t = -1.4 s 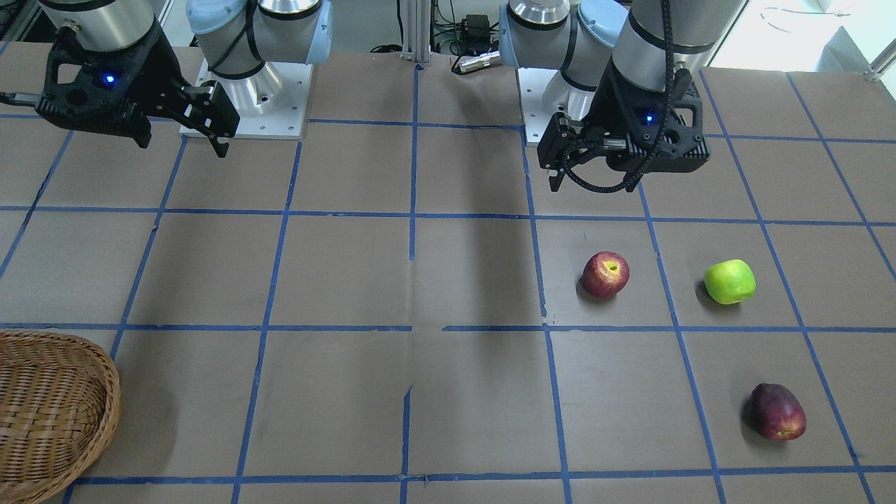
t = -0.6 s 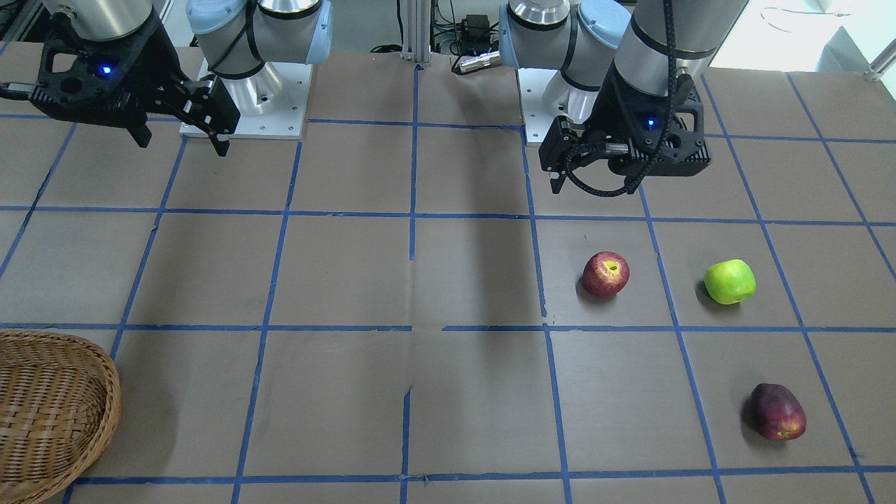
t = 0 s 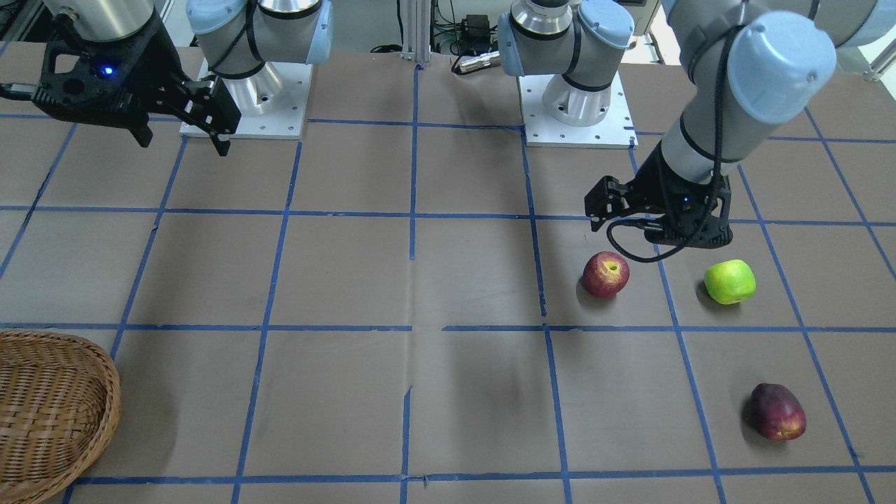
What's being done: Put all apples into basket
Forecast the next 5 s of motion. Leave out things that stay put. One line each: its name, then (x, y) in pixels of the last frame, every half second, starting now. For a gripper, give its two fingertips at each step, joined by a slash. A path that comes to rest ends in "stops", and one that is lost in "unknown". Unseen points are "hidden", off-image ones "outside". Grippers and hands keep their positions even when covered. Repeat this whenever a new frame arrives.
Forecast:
red apple: (605, 274) (605, 276) (605, 278) (546, 289) (463, 303) (432, 307) (420, 308) (409, 309) stops
robot's left gripper: (653, 246)/(599, 241) (631, 273)/(584, 266) (626, 274)/(581, 268) (611, 278)/(574, 279) (493, 292)/(456, 302) (425, 300)/(388, 312) (465, 308)/(417, 323) (623, 277)/(569, 283) (747, 265)/(695, 257) (765, 279)/(718, 268) (739, 286)/(696, 275)
robot's right gripper: (225, 154)/(155, 146) (224, 155)/(154, 146) (223, 155)/(154, 147) (221, 158)/(152, 150) (222, 164)/(154, 155) (231, 187)/(166, 178) (251, 222)/(192, 215) (318, 261)/(263, 254) (400, 284)/(349, 278) (425, 292)/(376, 289) (432, 306)/(385, 304)

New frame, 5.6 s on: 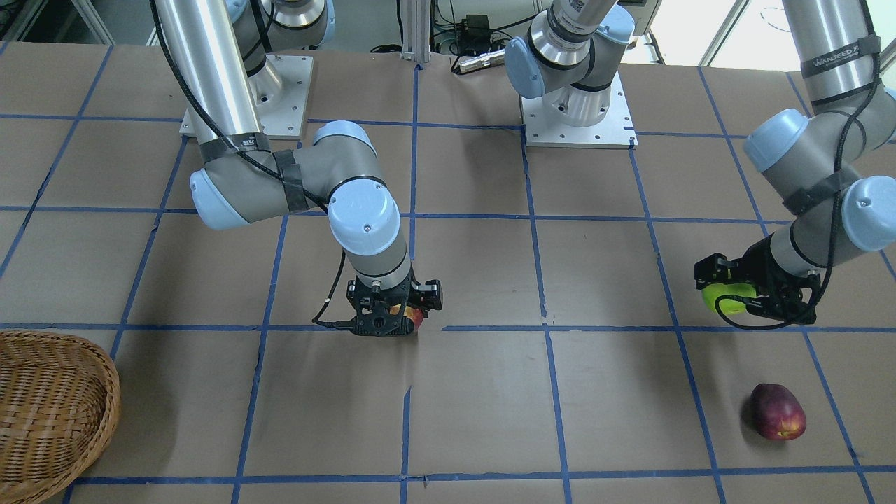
red apple: (407, 309) (276, 336) (182, 354) hidden hidden hidden hidden hidden hidden hidden hidden
green apple: (728, 294) (583, 307) (470, 317) (439, 317) (407, 318) stops
dark purple-red apple: (777, 412) (777, 412) (777, 412) (777, 412) (777, 412) (777, 412) (777, 412) (780, 416) (781, 406) (781, 387) (748, 363)
robot's left gripper: (739, 294)/(696, 285) (635, 299)/(590, 301) (457, 309)/(412, 317) (429, 310)/(384, 316) (476, 313)/(424, 326) (666, 348)/(607, 355) (803, 410)/(742, 393) (812, 424)/(755, 401) (800, 428)/(746, 406) (798, 421)/(752, 403) (774, 356)/(728, 345)
robot's right gripper: (423, 311)/(382, 310) (365, 316)/(317, 312) (166, 360)/(109, 352) (20, 394)/outside outside outside outside (108, 366)/(35, 372) (327, 309)/(267, 334) (404, 276)/(357, 303) (420, 292)/(376, 319)

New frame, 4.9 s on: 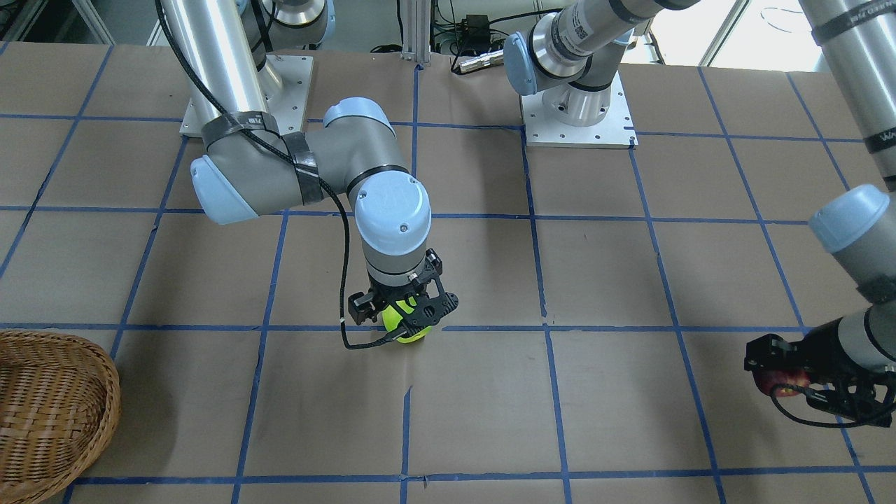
green apple: (407, 318) (404, 325) (401, 331) (284, 354) (120, 383) (18, 404) (4, 413) stops
dark purple-red apple: (781, 374) (664, 335) (546, 295) (482, 284) (440, 284) (411, 296) (404, 316) (408, 319) (405, 317) stops
robot's left gripper: (790, 379)/(744, 365) (704, 309)/(658, 305) (559, 282)/(513, 285) (514, 282)/(472, 287) (455, 272)/(413, 277) (424, 300)/(383, 304) (425, 313)/(378, 317) (476, 291)/(422, 293) (558, 207)/(497, 210) (622, 184)/(556, 182) (624, 172)/(560, 171)
robot's right gripper: (417, 286)/(373, 312) (420, 298)/(378, 324) (420, 309)/(381, 333) (367, 329)/(323, 349) (154, 373)/(93, 377) (45, 396)/outside (31, 412)/outside (25, 411)/outside (60, 374)/outside (251, 323)/(185, 335) (385, 281)/(329, 300)

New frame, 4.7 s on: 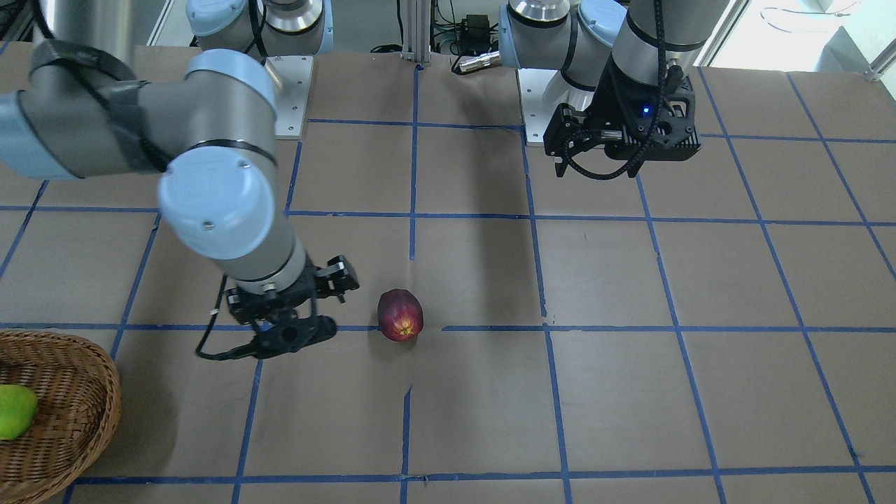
dark purple-red apple: (400, 315) (400, 315) (400, 315) (396, 320) (390, 328) (383, 335) (221, 368) (55, 402) (27, 413) (40, 416) (54, 419)
robot's left gripper: (624, 175)/(560, 174) (627, 173)/(563, 172) (632, 177)/(566, 175) (633, 180)/(566, 177) (633, 180)/(566, 178) (633, 181)/(566, 178) (640, 193)/(572, 191) (645, 195)/(575, 194) (640, 186)/(572, 185) stops
robot's right gripper: (329, 299)/(268, 317) (407, 282)/(355, 302) (419, 295)/(371, 314) (419, 299)/(373, 318) (420, 304)/(375, 323) (412, 319)/(370, 335) (257, 363)/(202, 368) (96, 389)/(39, 389) (70, 401)/(11, 402) (57, 388)/outside (111, 274)/(33, 279)

